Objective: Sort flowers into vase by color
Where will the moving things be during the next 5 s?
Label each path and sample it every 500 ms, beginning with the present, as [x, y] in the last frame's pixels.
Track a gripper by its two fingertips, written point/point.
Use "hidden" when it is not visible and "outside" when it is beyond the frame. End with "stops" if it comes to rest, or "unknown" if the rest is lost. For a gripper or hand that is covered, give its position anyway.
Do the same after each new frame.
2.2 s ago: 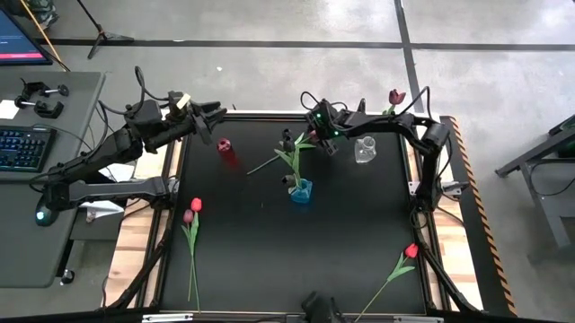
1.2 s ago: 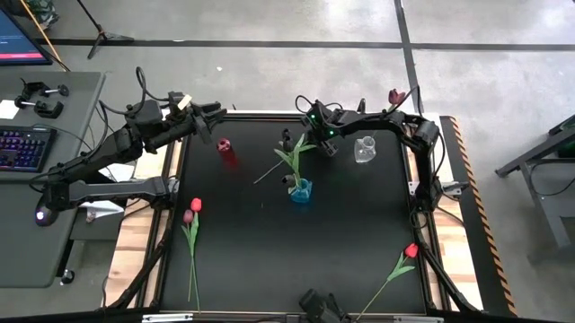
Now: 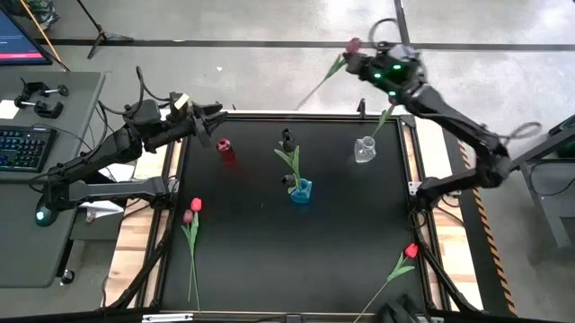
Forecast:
dark purple tulip: [333, 69] [362, 84] [391, 99] [383, 100] [378, 107] [375, 117] [369, 120] stops
left gripper: [228, 113]/[222, 105] [235, 114]/[231, 105] [243, 116]/[240, 106] [245, 118]/[243, 108] [236, 115]/[234, 103] [227, 109]/[223, 97] [230, 121]/[228, 110] [233, 179]/[236, 170] [205, 226]/[215, 221] [197, 227]/[210, 224] [189, 229]/[204, 227]
right gripper: [342, 56]/[345, 61] [366, 76]/[369, 81] [390, 96]/[393, 101] [381, 97]/[384, 103] [374, 104]/[377, 109] [372, 112]/[375, 118] [366, 114]/[371, 121] [366, 110]/[374, 119] [368, 115]/[376, 123] [363, 129]/[369, 140] [358, 143]/[363, 156]

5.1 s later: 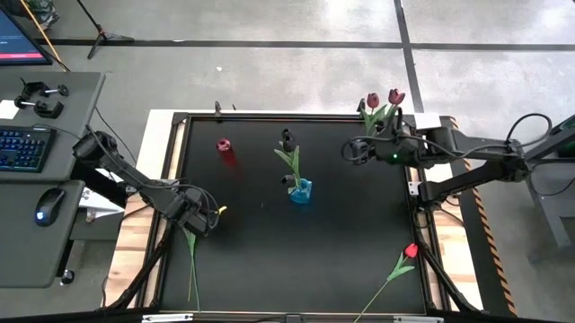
red tulip: [194, 239] [197, 238] [207, 228] [222, 202] [232, 169] [213, 130] [206, 111] [207, 105] [197, 100] [203, 104] [199, 98]
mauve tulip: [191, 246] [194, 245] [206, 236] [220, 223] [231, 213] stops
left gripper: [187, 230]/[203, 228] [193, 229]/[202, 228] [205, 222]/[209, 222] [219, 201]/[224, 200] [228, 170]/[232, 167] [210, 126]/[212, 121] [202, 104]/[203, 97] [201, 95]/[202, 89] [192, 92]/[194, 85] [200, 93]/[201, 87] [194, 89]/[196, 83]
right gripper: [357, 146]/[361, 159] [356, 145]/[360, 157] [355, 146]/[359, 158] [351, 143]/[356, 156] [346, 137]/[350, 150] [336, 127]/[340, 140] [332, 118]/[336, 130] [333, 109]/[336, 121] [337, 100]/[340, 113] stops

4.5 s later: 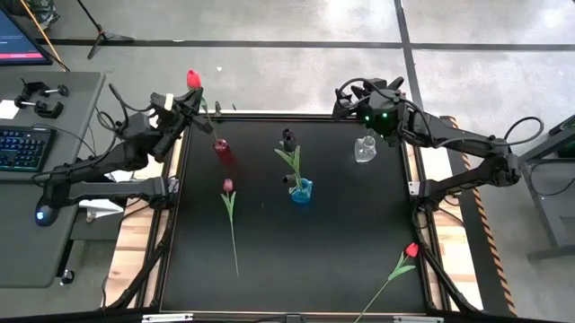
red tulip: [203, 104] [199, 98] [198, 98] [203, 102] [205, 101] [207, 102] [211, 106] [212, 113] [212, 119] [213, 124] [214, 128]
left gripper: [200, 93]/[201, 87] [194, 89]/[196, 83] [194, 89]/[196, 83] [199, 93]/[201, 87] [202, 93]/[203, 86] [205, 93]/[207, 87] [210, 98]/[211, 92] [210, 105]/[209, 100] [209, 119]/[206, 113] [207, 140]/[202, 132] [208, 159]/[201, 149]
right gripper: [337, 100]/[340, 113] [338, 98]/[341, 111] [339, 97]/[341, 109] [339, 97]/[341, 110] [339, 98]/[341, 110] [339, 99]/[341, 112] [339, 100]/[341, 112] [339, 100]/[341, 112] [338, 102]/[341, 115] [336, 109]/[339, 122] [335, 125]/[339, 137]

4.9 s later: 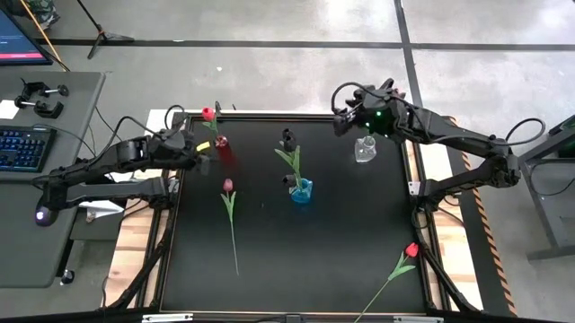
red tulip: [394, 275] [394, 275] [394, 275] [394, 275] [393, 274] [393, 274] [385, 267] [358, 229] [332, 190] [314, 103] [271, 36]
left gripper: [206, 157]/[199, 147] [216, 165]/[209, 158] [219, 171]/[212, 166] [219, 176]/[213, 171] [219, 177]/[214, 172] [219, 177]/[214, 172] [224, 173]/[218, 169] [208, 153]/[202, 146] [192, 134]/[186, 124] [171, 124]/[165, 117] [202, 101]/[206, 87]
right gripper: [334, 115]/[338, 127] [337, 166]/[342, 178] [344, 239]/[352, 250] [361, 280]/[374, 290] [373, 287]/[384, 295] [377, 290]/[382, 293] [379, 285]/[384, 288] [354, 256]/[358, 259] [329, 226]/[332, 231] [308, 141]/[310, 145] [269, 57]/[270, 59]

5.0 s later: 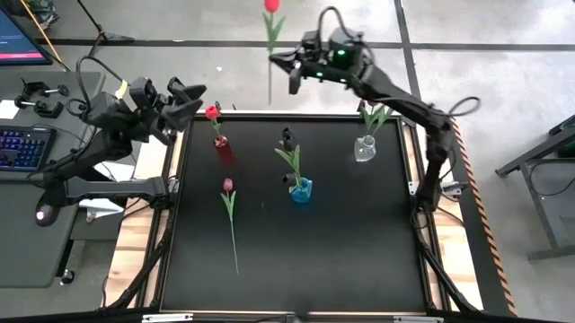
red tulip: [271, 36] [238, 65] [230, 77] [228, 83] [227, 89] [227, 96] [229, 104] [230, 110] [228, 113] [226, 116] [226, 118]
left gripper: [202, 101]/[206, 87] [204, 93]/[205, 80] [205, 92]/[205, 78] [205, 92]/[206, 78] [205, 92]/[206, 78] [205, 92]/[206, 78] [205, 92]/[206, 78] [205, 92]/[206, 78] [207, 92]/[207, 79] [217, 96]/[217, 85] [229, 95]/[234, 86]
right gripper: [269, 57]/[270, 59] [236, 86]/[237, 90] [226, 94]/[227, 97] [224, 98]/[225, 101] [223, 103]/[224, 107] [221, 108]/[222, 113] [218, 111]/[219, 120] [216, 111]/[216, 123] stops

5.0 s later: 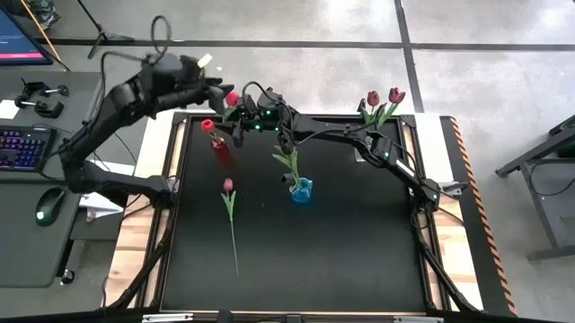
left gripper: [229, 95]/[234, 86] [229, 100]/[236, 93] [227, 104]/[236, 99] [223, 107]/[231, 103] [218, 109]/[226, 106] [213, 107]/[221, 103] [208, 103]/[216, 98] [215, 116]/[221, 109] [225, 132]/[229, 124] [231, 152]/[233, 143] [220, 184]/[219, 179]
right gripper: [217, 111]/[215, 125] [217, 111]/[215, 125] [217, 111]/[215, 125] [217, 112]/[215, 125] [218, 114]/[215, 127] [228, 106]/[223, 120] [239, 97]/[234, 110] [256, 93]/[252, 107] [273, 90]/[272, 104] [289, 97]/[289, 111] [299, 142]/[298, 157]

